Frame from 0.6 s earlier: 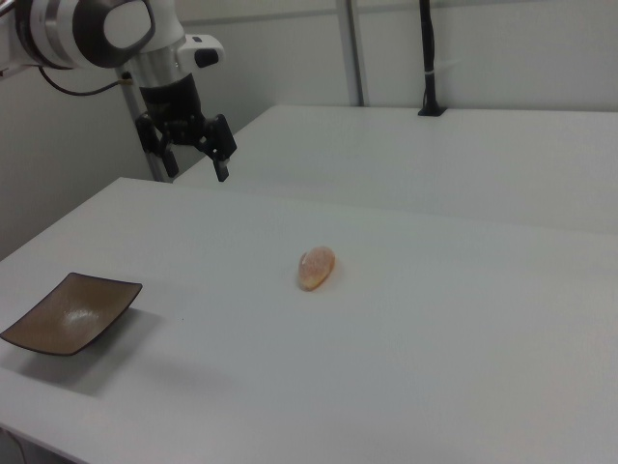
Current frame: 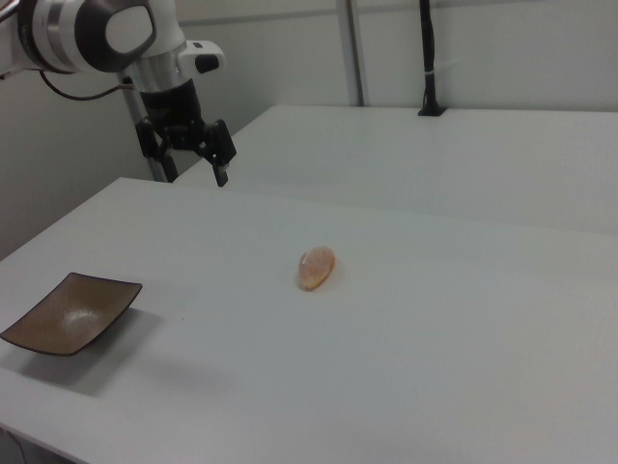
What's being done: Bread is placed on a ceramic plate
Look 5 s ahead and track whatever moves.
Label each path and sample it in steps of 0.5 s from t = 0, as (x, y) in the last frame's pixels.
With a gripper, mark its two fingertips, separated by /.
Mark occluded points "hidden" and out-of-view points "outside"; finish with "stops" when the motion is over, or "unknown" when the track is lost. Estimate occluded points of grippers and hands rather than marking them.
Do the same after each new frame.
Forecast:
oval bread roll: (317, 268) (317, 268) (317, 268) (317, 268) (317, 268) (317, 268) (316, 267) (315, 267) (288, 246) (252, 216) (191, 224)
gripper: (223, 184)/(177, 181) (226, 180)/(180, 177) (262, 159)/(219, 157) (303, 179)/(263, 176) (321, 216)/(283, 212) (328, 242)/(291, 238) (331, 262)/(295, 258) (327, 269)/(304, 266) (317, 248)/(304, 246) (268, 218)/(253, 216) (214, 232)/(198, 229)

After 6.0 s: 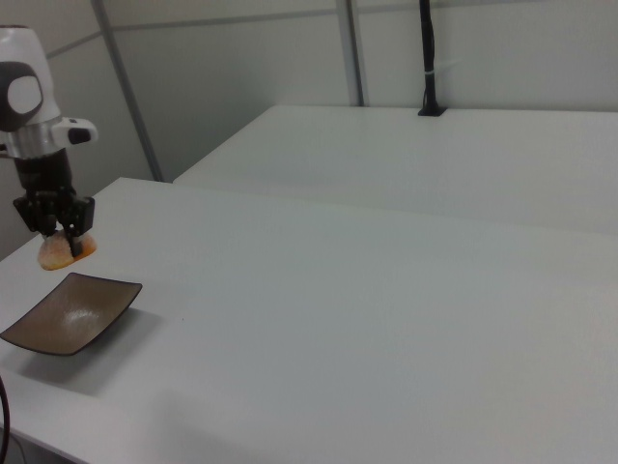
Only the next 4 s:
oval bread roll: (67, 249) (71, 279) (73, 303) (71, 315) stops
gripper: (79, 255)/(62, 254) (71, 279)/(57, 276) (83, 309)/(68, 306) (82, 320)/(56, 315) (87, 301)/(52, 294) (100, 225)/(68, 215) (137, 181)/(108, 165) (203, 186)/(166, 173) (233, 191)/(186, 186)

